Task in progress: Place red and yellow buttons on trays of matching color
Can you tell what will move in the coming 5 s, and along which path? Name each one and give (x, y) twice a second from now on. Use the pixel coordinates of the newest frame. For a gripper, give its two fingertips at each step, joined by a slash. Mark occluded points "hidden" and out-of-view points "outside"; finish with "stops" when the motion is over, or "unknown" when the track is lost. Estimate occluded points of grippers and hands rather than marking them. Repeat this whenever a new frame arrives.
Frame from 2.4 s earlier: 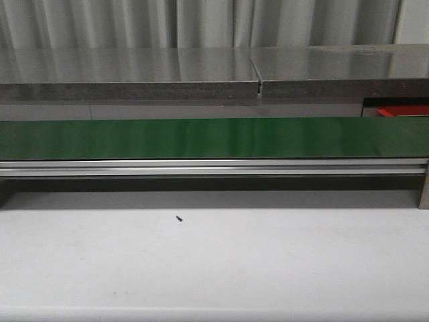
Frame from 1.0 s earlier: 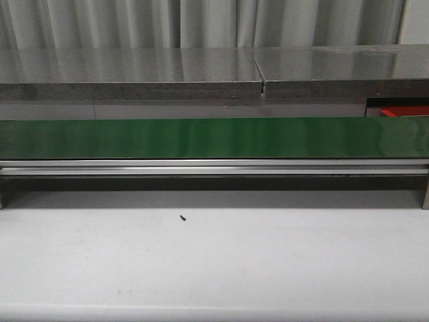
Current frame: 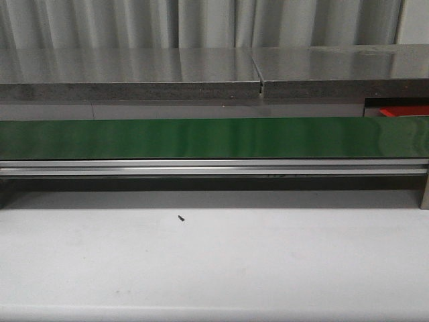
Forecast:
yellow push button: hidden (0, 131) (8, 118) (30, 117) (57, 116) (85, 116) (116, 115) (141, 115) (166, 115) (193, 115) (220, 115)
yellow push button: hidden hidden hidden hidden hidden hidden hidden hidden hidden (7, 117) (21, 117)

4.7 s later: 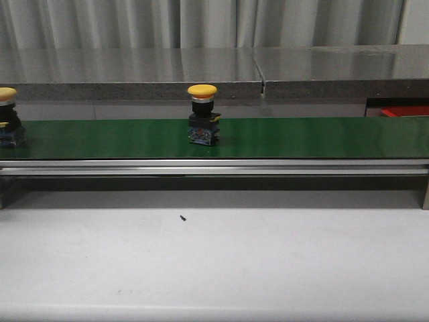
yellow push button: (204, 115) (231, 115) (257, 115) (284, 114) (312, 114) (339, 113) (354, 113) hidden hidden hidden hidden
yellow push button: (7, 117) (30, 117) (56, 117) (82, 117) (109, 117) (135, 117) (162, 117) (188, 117) (217, 116) (245, 116) (273, 116)
robot's right gripper: outside outside outside outside (370, 90)/(409, 91) (346, 102)/(379, 102) (349, 106)/(368, 107) outside outside outside outside

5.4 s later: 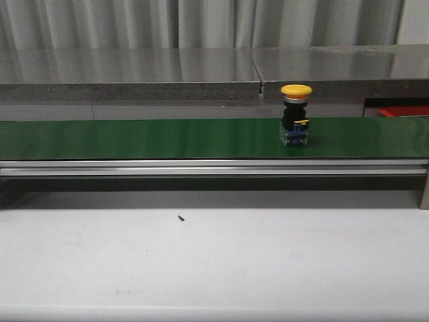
yellow push button: (296, 115) (326, 115) (347, 114) (368, 114) hidden hidden hidden hidden hidden hidden hidden
robot's right gripper: outside (404, 109)/outside (360, 108)/(397, 110) (364, 110)/(385, 111) outside outside outside outside outside outside outside

